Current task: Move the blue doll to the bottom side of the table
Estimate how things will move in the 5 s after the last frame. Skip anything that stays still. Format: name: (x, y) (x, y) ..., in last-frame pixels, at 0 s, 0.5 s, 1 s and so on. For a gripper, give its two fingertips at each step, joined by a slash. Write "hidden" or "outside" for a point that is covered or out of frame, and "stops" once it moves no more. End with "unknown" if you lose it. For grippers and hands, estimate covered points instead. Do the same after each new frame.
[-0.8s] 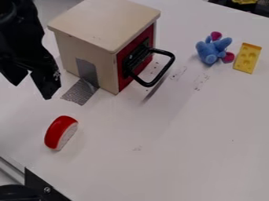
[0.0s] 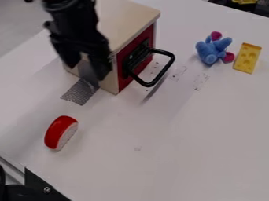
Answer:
blue plush mouse with pink ears: (214, 50) (214, 50) (214, 50) (214, 51) (214, 53) (199, 36) (150, 36) (55, 69) (2, 123) (11, 127) (16, 130)
black robot gripper: (71, 68)/(101, 80) (145, 45)/(171, 58) (202, 30)/(225, 44) (206, 44)/(224, 58) (208, 51)/(217, 58) (192, 34)/(200, 40) (142, 33)/(151, 39) (46, 65)/(55, 72) (0, 120)/(1, 127) (0, 109)/(10, 121) (0, 103)/(15, 117)

